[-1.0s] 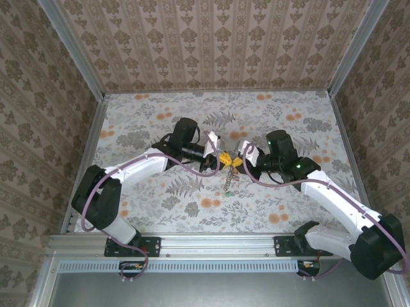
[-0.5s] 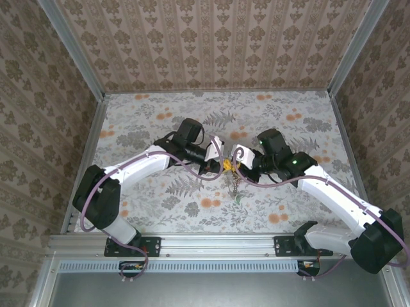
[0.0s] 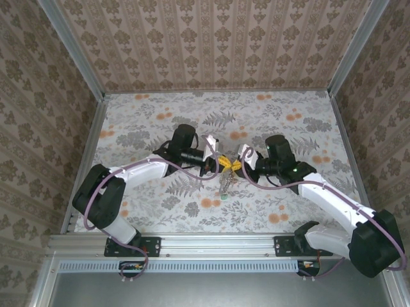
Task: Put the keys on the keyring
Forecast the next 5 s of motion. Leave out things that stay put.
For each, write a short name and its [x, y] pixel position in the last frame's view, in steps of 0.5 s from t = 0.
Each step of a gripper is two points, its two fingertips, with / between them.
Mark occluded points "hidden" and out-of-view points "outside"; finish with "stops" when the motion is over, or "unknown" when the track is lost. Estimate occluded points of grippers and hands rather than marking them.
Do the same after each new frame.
gray keyring plate with tagged keys: [226, 181] [224, 175] [233, 177] [224, 180] [219, 185] [221, 191] [222, 196] stops
robot's left gripper: [231, 167]/[231, 167] [231, 160]/[231, 160] [231, 158]/[231, 158] [221, 163]/[221, 163] [224, 174]/[224, 174] [237, 184]/[237, 185] [230, 171]/[230, 174] [172, 134]/[190, 148] [138, 139]/[160, 145] [137, 144]/[158, 150] [134, 142]/[155, 148]
robot's right gripper: [232, 168]/[233, 166] [231, 162]/[232, 158] [233, 162]/[235, 158] [242, 159]/[248, 152] [252, 157]/[260, 152] [264, 156]/[276, 154] [278, 153]/[293, 154] [279, 145]/[300, 146] [272, 146]/[292, 144] [276, 140]/[298, 141] [276, 140]/[298, 141]

